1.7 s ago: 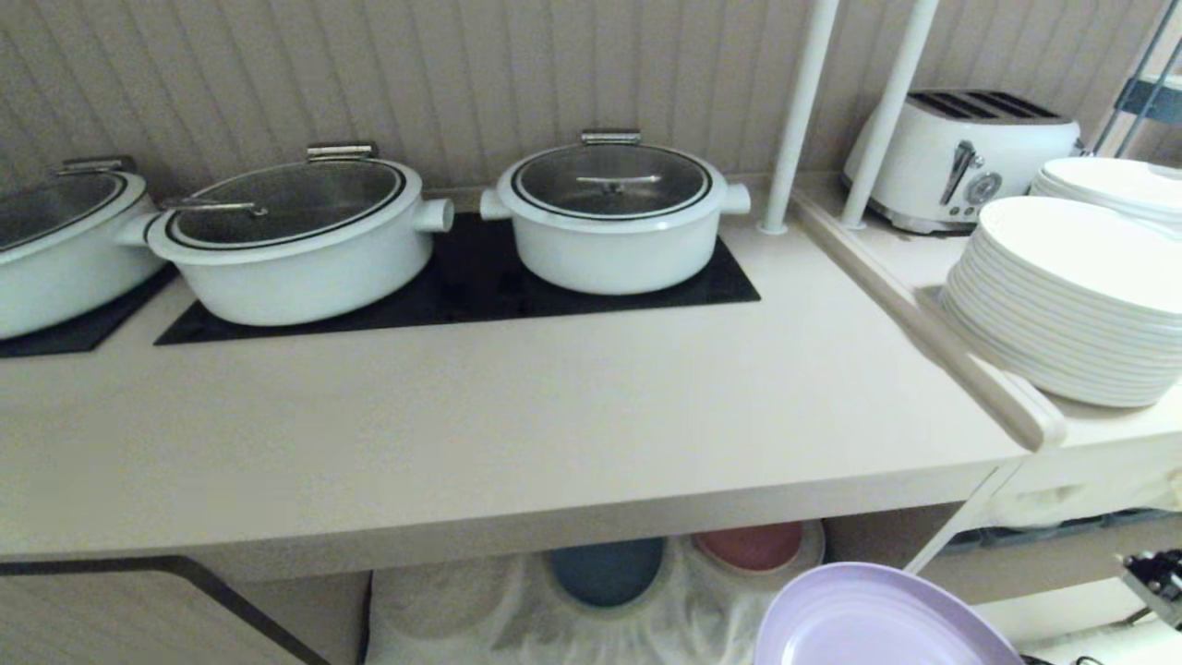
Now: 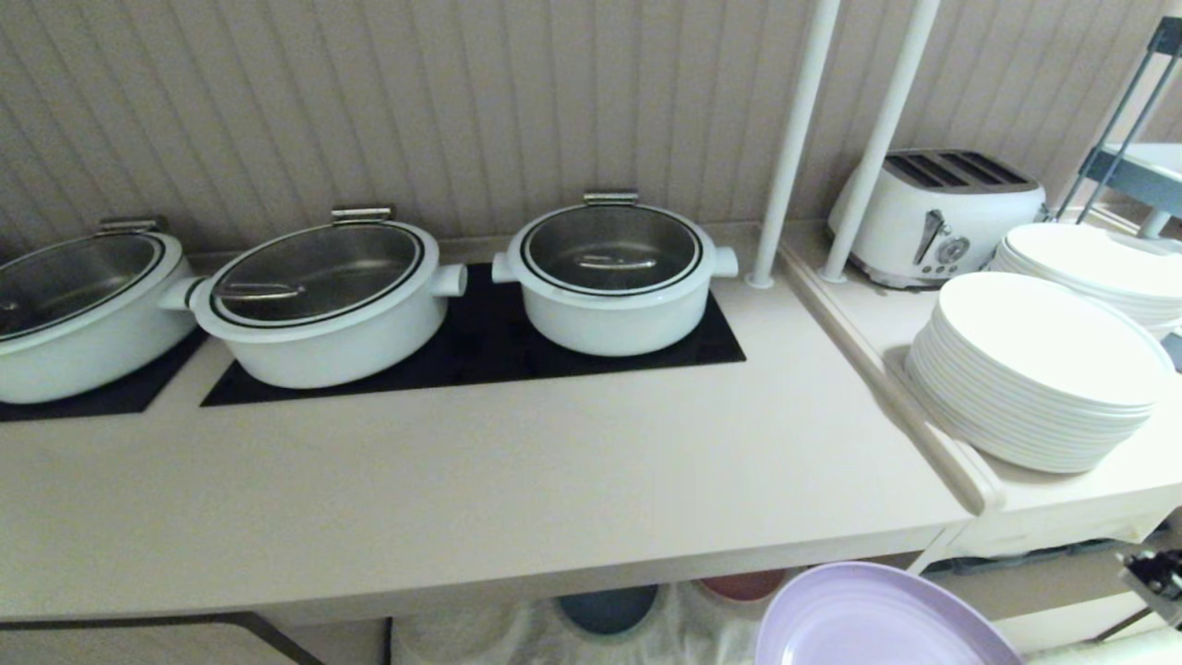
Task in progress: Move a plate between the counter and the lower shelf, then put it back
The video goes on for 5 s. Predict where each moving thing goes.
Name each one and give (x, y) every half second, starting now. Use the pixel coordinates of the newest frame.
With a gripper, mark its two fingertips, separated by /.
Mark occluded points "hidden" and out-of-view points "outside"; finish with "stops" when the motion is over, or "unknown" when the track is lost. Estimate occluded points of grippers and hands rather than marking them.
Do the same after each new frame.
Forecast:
purple plate: (890, 647) (890, 647) (883, 632) (841, 594) (768, 528) (693, 494) (649, 478) (636, 472) stops
robot's right gripper: outside outside outside (950, 601)/(955, 603) (860, 513)/(864, 514) (772, 479)/(776, 480) (721, 465)/(725, 466) (706, 463)/(709, 465) (705, 470)/(709, 471) (692, 464)/(719, 472) (681, 447)/(737, 464)

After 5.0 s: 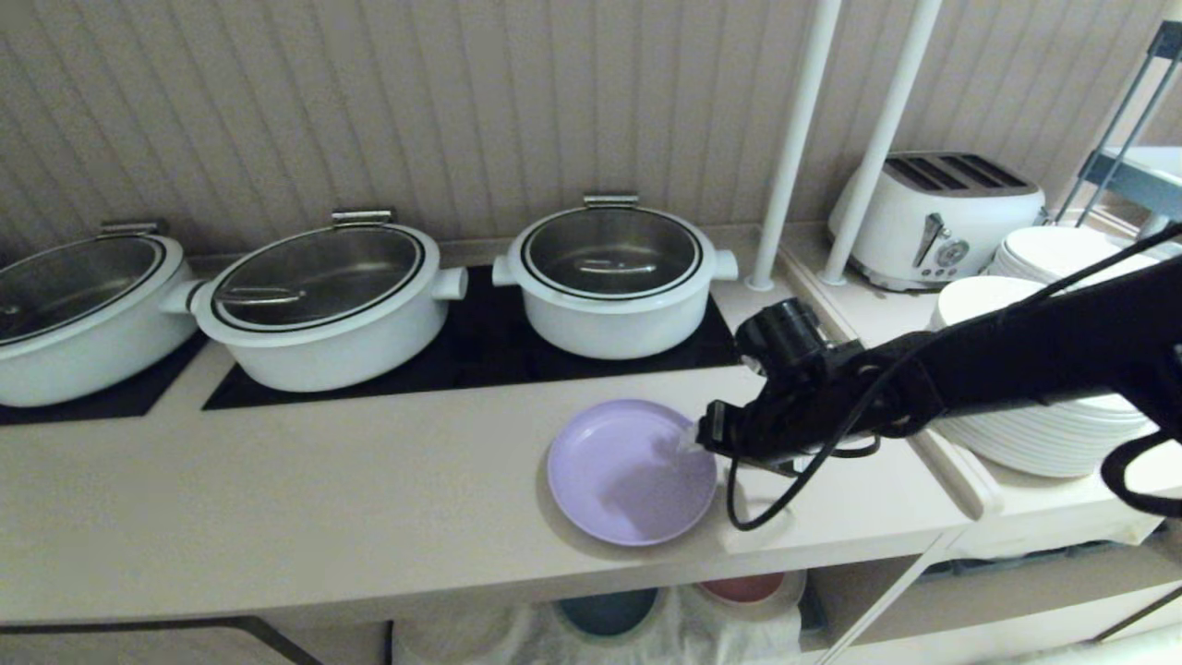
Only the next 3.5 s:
robot's right gripper: (681, 447)/(737, 464) (701, 436)/(754, 452) (768, 451)/(771, 451) (940, 476)/(944, 476) (1141, 582)/(1145, 582) outside outside outside

